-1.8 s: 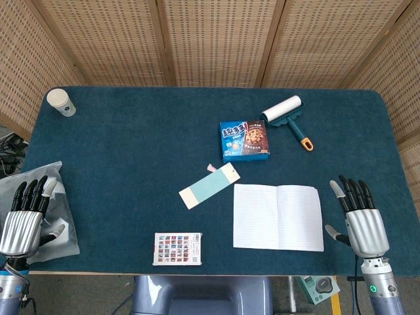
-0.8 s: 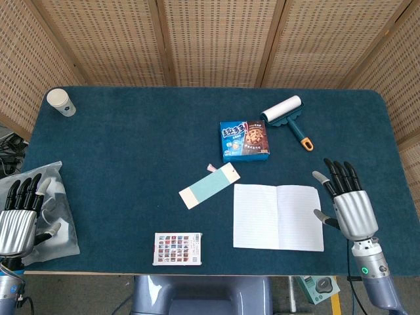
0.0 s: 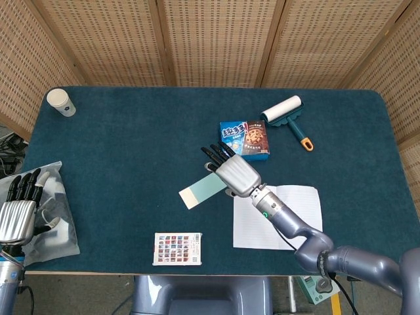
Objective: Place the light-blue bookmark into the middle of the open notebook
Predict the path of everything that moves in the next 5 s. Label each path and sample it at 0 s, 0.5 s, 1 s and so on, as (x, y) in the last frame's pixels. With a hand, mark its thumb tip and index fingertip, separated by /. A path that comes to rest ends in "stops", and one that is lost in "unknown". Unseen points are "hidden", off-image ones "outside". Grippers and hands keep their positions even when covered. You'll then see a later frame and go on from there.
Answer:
light-blue bookmark with pink tassel: (209, 186) (209, 186) (209, 186) (209, 186) (209, 186) (209, 186) (209, 186) (211, 188) (211, 189) (209, 190) (218, 188)
left robot hand: (58, 219)/(49, 173) (62, 220)/(53, 174) (62, 219)/(54, 173) stops
right robot hand: (226, 191)/(207, 165) (223, 197)/(201, 174) (217, 196)/(195, 173) (218, 192)/(197, 170) (220, 192)/(201, 171) (221, 193)/(202, 173) (221, 194)/(202, 174) (220, 194)/(201, 175) (220, 194)/(201, 175) (219, 194)/(199, 176) (228, 192)/(207, 174)

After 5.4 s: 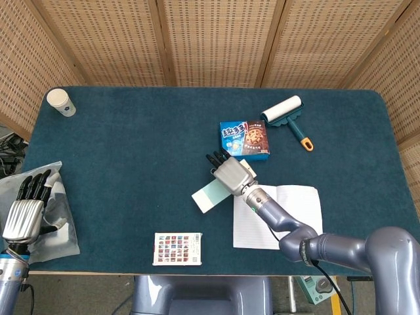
light-blue bookmark with pink tassel: (224, 186) (236, 199) (242, 212) (250, 212) (258, 213) (262, 215) (266, 214) (266, 213) (261, 212) stops
right robot hand: (234, 192)/(213, 172) (243, 203)/(222, 185) (247, 214)/(226, 200) (254, 213)/(234, 200) (263, 213)/(242, 201) (266, 215)/(246, 204) (271, 214)/(250, 204) (273, 213)/(251, 200) (272, 214)/(247, 193) (271, 221)/(246, 200) (271, 231)/(250, 212)

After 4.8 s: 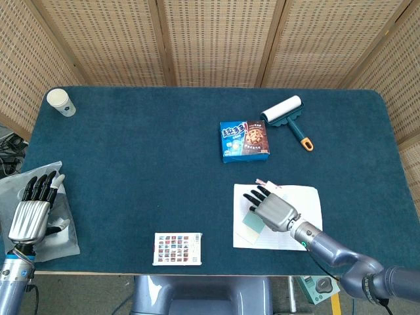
light-blue bookmark with pink tassel: (259, 213) (259, 213) (259, 213) (259, 213) (261, 213) (262, 214) (263, 214) (265, 215) (267, 216) (269, 217) (269, 218)
right robot hand: (272, 228)/(251, 209) (270, 235)/(247, 217) (269, 239)/(246, 221) (270, 241)/(248, 225) (273, 242)/(252, 227) (276, 243)/(255, 227) (278, 244)/(257, 230) (281, 246)/(260, 232) (284, 246)/(264, 232) (287, 247)/(266, 233) (288, 249)/(267, 234)

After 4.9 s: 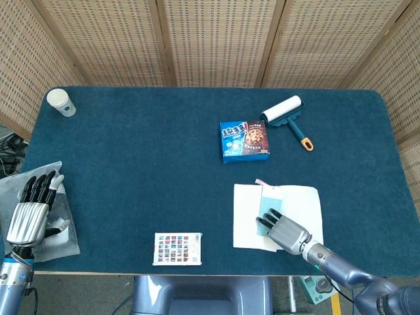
right robot hand: (288, 249)/(268, 234) (286, 250)/(266, 236) (285, 250)/(264, 236) (285, 248)/(265, 235) (285, 249)/(265, 235) (284, 249)/(264, 235) (284, 246)/(264, 230) (282, 237)/(262, 217) (284, 221)/(265, 196) (283, 220)/(266, 196) (283, 225)/(267, 203)

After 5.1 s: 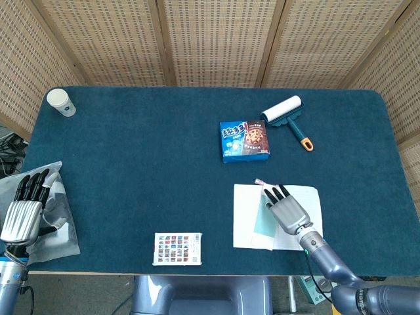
right robot hand: (283, 226)/(267, 205) (283, 228)/(267, 208) (283, 229)/(266, 209) (282, 228)/(266, 209) (282, 228)/(266, 208) (279, 229)/(263, 209) (278, 228)/(262, 209) (281, 227)/(264, 207) (281, 227)/(264, 208) (280, 226)/(263, 205) (284, 220)/(264, 193)

